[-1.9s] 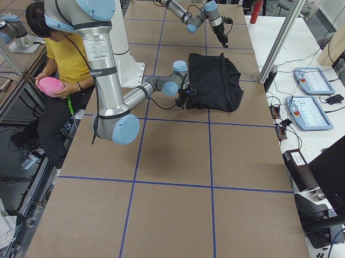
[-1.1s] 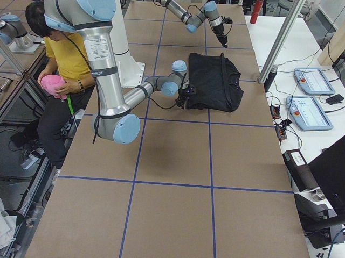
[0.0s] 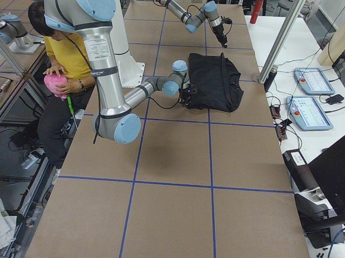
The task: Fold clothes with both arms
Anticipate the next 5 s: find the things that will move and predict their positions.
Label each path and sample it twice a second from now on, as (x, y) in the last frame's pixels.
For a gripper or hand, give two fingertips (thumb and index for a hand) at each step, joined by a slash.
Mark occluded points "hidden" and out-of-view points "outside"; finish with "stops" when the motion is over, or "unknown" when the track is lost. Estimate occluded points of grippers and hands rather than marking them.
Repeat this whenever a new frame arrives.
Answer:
black shirt: (213, 83) (211, 84) (208, 86) (201, 87) (188, 88) (179, 89) stops
hand on the left: (64, 70)/(59, 76) (63, 70)/(58, 76) (62, 70)/(57, 75) (61, 70)/(56, 75) (61, 70)/(56, 75) (61, 70)/(56, 75) (60, 69)/(55, 74) (59, 69)/(54, 74) stops
robot's left gripper: (223, 47)/(225, 48) (223, 47)/(225, 48) (223, 47)/(225, 48) (221, 45)/(223, 46) (218, 44)/(220, 44) (206, 43)/(208, 43) (191, 51)/(193, 52) (188, 55)/(190, 57) (187, 57)/(189, 59) stops
robot's right gripper: (188, 106)/(188, 106) (189, 105)/(189, 105) (183, 101)/(183, 101) (160, 94)/(159, 95) (138, 87)/(137, 87) (135, 82)/(128, 85) (152, 75)/(140, 80) (156, 75)/(144, 80) stops

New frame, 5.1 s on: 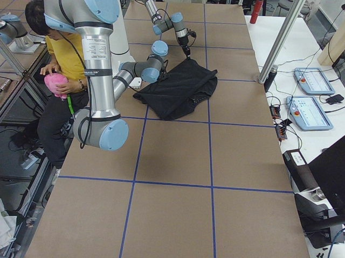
black shirt: (179, 89) (180, 89) (188, 86) (201, 82) (205, 82) stops
robot's left gripper: (188, 59)/(189, 60) (191, 58)/(191, 58) (214, 56)/(214, 56) (237, 59)/(237, 59) (242, 61)/(242, 61) (242, 55)/(244, 57) (226, 48)/(228, 49) (214, 39)/(215, 40) (212, 39)/(213, 39) stops
robot's right gripper: (157, 76)/(145, 81) (157, 75)/(145, 80) (162, 74)/(150, 79) (169, 72)/(157, 79) (171, 73)/(160, 81) (169, 74)/(159, 82) (163, 79)/(157, 88) (160, 83)/(161, 90) (163, 85)/(165, 89) (165, 86)/(167, 91) (166, 88)/(166, 89)

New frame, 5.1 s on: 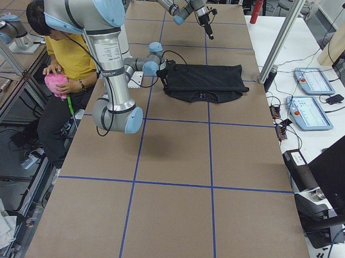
black shirt: (205, 82) (202, 84) (199, 85) (198, 85) stops
robot's left gripper: (211, 39)/(212, 40) (210, 39)/(212, 40) (210, 39)/(212, 39) (210, 39)/(212, 39) (210, 39)/(212, 39) (210, 39)/(211, 40) (209, 40)/(211, 40) (209, 40)/(211, 40) (203, 42)/(206, 41) (184, 50)/(188, 48) (170, 59)/(173, 59)
robot's right gripper: (166, 88)/(166, 88) (165, 91)/(165, 91) (157, 98)/(157, 98) (158, 91)/(157, 97) (168, 89)/(161, 98) (172, 92)/(164, 100) (172, 95)/(167, 99) (170, 97)/(170, 97) (168, 94)/(168, 95) (165, 92)/(165, 93) (165, 92)/(165, 93)

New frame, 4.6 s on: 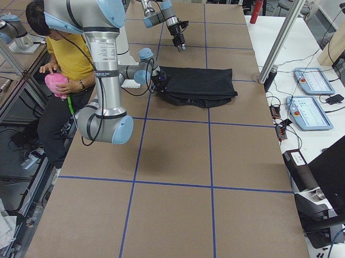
black shirt: (196, 86) (196, 86) (196, 86) (196, 86) (196, 86) (196, 86) (195, 86) (195, 86) (197, 86) (202, 87) (208, 87)
robot's left gripper: (181, 52)/(184, 50) (168, 61)/(171, 61) (161, 65)/(164, 65) (159, 66)/(161, 67) (157, 66)/(159, 67) (157, 67)/(158, 68) (157, 67)/(157, 67) (156, 61)/(157, 61) (171, 50)/(171, 50) (202, 51)/(202, 51) (224, 57)/(224, 57)
robot's right gripper: (165, 92)/(165, 93) (165, 92)/(165, 92) (165, 92)/(165, 92) (165, 91)/(165, 92) (165, 91)/(164, 92) (165, 91)/(164, 91) (164, 91)/(164, 91) (162, 88)/(162, 89) (167, 83)/(167, 84) (195, 81)/(194, 82) (219, 92)/(218, 93)

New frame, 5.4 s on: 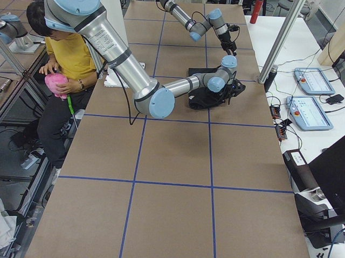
hand on the left: (57, 68)/(53, 74) (58, 68)/(54, 74) (59, 68)/(55, 74) (59, 69)/(56, 74) (60, 70)/(57, 75) (61, 71)/(58, 75) (62, 71)/(60, 75) (62, 72)/(61, 76) (60, 72)/(57, 77) (57, 75)/(53, 82) (54, 78)/(50, 88)
robot's left gripper: (230, 55)/(235, 55) (231, 53)/(237, 53) (231, 52)/(235, 52) (225, 43)/(229, 43) (223, 40)/(227, 40) (222, 40)/(227, 40) (222, 40)/(226, 40) (222, 39)/(226, 39) (220, 36)/(225, 36) stops
robot's right gripper: (232, 96)/(224, 101) (231, 88)/(221, 97) (214, 79)/(205, 87) (206, 74)/(199, 81) (206, 77)/(202, 81) (203, 79)/(203, 79) (207, 82)/(207, 82) (216, 85)/(216, 85) (233, 87)/(233, 87) (234, 79)/(234, 79) (216, 73)/(216, 73)

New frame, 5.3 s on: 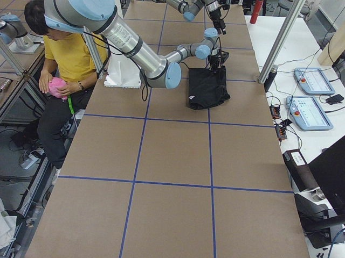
hand on the left: (52, 80)/(48, 91) (55, 73)/(53, 82) (58, 68)/(57, 74) (56, 68)/(55, 75) (55, 68)/(54, 76) (56, 68)/(56, 75) (57, 68)/(58, 74) (58, 68)/(60, 74) outside outside outside
robot's left gripper: (220, 34)/(224, 35) (219, 34)/(224, 34) (219, 33)/(223, 33) (218, 32)/(223, 32) (218, 31)/(222, 31) (219, 30)/(223, 30) (219, 29)/(223, 29) (218, 28)/(222, 29) (217, 27)/(216, 30) (213, 14)/(209, 18) (208, 1)/(203, 6)
robot's right gripper: (215, 75)/(215, 75) (221, 75)/(221, 75) (233, 72)/(233, 72) (231, 73)/(231, 73) (218, 84)/(218, 84) (222, 94)/(222, 94) (231, 99)/(231, 99) (240, 99)/(240, 99) (227, 104)/(226, 108) (212, 119)/(210, 132) (192, 144)/(192, 161)

